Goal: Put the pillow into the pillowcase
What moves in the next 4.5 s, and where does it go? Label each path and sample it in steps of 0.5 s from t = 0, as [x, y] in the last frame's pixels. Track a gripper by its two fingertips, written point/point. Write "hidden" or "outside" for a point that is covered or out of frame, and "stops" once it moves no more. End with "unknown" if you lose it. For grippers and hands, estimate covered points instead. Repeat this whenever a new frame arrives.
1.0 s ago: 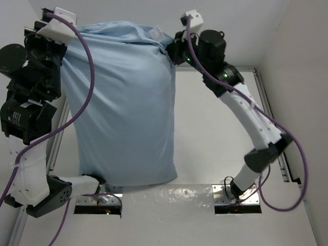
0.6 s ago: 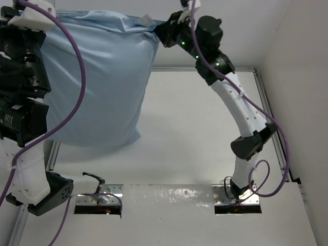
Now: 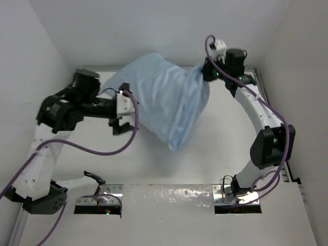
pillow in light blue pillowcase: [158, 98] [168, 103] [169, 101] [169, 100] [169, 100] [163, 105] [160, 105] stops
robot's left gripper: [139, 105]/[139, 129] [136, 89]/[147, 109] [94, 91]/[110, 94] [95, 83]/[110, 88] [108, 96]/[109, 97] [96, 122]/[103, 126] [72, 100]/[90, 109] [70, 119]/[88, 122] [55, 117]/[77, 118] [49, 117]/[72, 116]
robot's right gripper: [199, 72]/[201, 71] [224, 79]/[238, 79] [248, 71]/[263, 76] [234, 103]/[247, 110] [206, 134]/[206, 134] [217, 112]/[218, 113] [207, 131]/[218, 136] [218, 135]/[220, 136] [239, 120]/[258, 129] [255, 118]/[273, 131]

